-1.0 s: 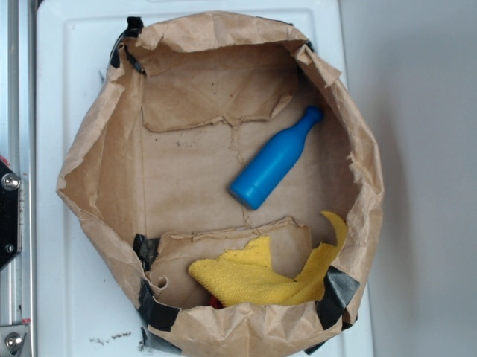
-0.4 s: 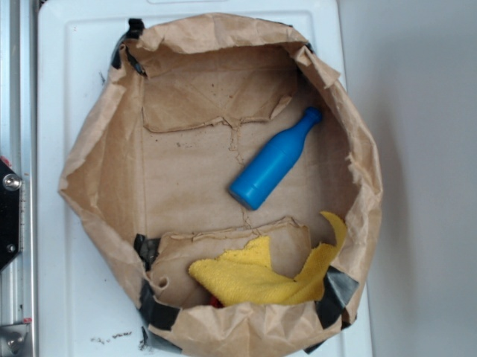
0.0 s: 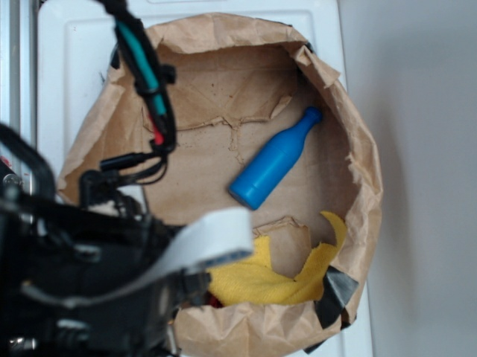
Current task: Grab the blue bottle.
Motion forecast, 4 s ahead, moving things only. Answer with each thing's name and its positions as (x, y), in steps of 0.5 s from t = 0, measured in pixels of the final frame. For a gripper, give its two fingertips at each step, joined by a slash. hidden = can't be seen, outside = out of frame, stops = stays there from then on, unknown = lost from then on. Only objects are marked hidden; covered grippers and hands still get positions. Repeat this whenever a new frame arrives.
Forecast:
blue plastic bottle: (273, 161) (273, 161) (273, 161) (273, 161) (276, 160) (280, 159) (284, 158) (288, 157) (253, 135)
black robot gripper: (136, 198)/(134, 335) (204, 160)/(206, 291) (244, 133)/(247, 262) (257, 123)/(261, 251) (266, 123)/(269, 244) (278, 123)/(278, 234) (289, 123)/(288, 225) (293, 129)/(283, 227) (247, 86)/(249, 208)

